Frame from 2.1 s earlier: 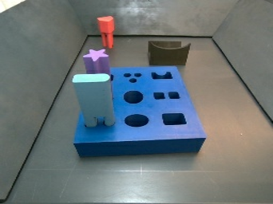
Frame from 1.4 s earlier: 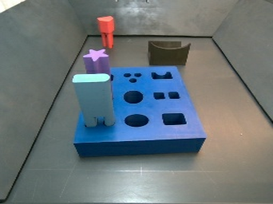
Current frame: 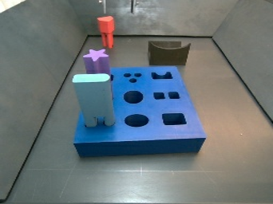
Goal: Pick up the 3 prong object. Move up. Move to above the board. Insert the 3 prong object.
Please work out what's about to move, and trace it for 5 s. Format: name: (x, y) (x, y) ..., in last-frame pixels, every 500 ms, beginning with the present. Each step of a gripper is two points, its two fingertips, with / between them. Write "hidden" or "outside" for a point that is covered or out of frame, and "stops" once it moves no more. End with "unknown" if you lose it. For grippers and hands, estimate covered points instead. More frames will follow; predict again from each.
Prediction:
red three-prong peg: (107, 31) (107, 31) (107, 31) (107, 31) (107, 31) (109, 30) (109, 25) (107, 12) (103, 1) (100, 0) hidden
gripper: (131, 14)/(107, 14) (124, 17)/(101, 17) (121, 20)/(98, 21) (119, 23)/(97, 24) (113, 26)/(103, 26) (115, 24)/(105, 25) (115, 20)/(105, 21) (114, 7)/(103, 8) outside outside outside

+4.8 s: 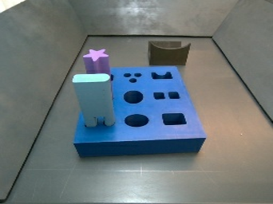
red three-prong peg: hidden hidden hidden (129, 0) (132, 0) (134, 1) (132, 8) (130, 15) (129, 25) (129, 37) (128, 49)
gripper: outside outside outside outside outside outside outside outside (143, 11)/(122, 10) (141, 26)/(122, 26) (139, 42)/(122, 41)

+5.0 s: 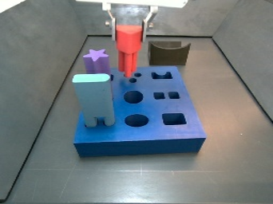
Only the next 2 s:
red three-prong peg: (128, 49) (131, 54) (134, 56) (133, 64) (132, 66)
gripper: (139, 42)/(122, 41) (140, 49)/(124, 48) (143, 50)/(127, 49) (142, 58)/(126, 58) (141, 60)/(126, 60)

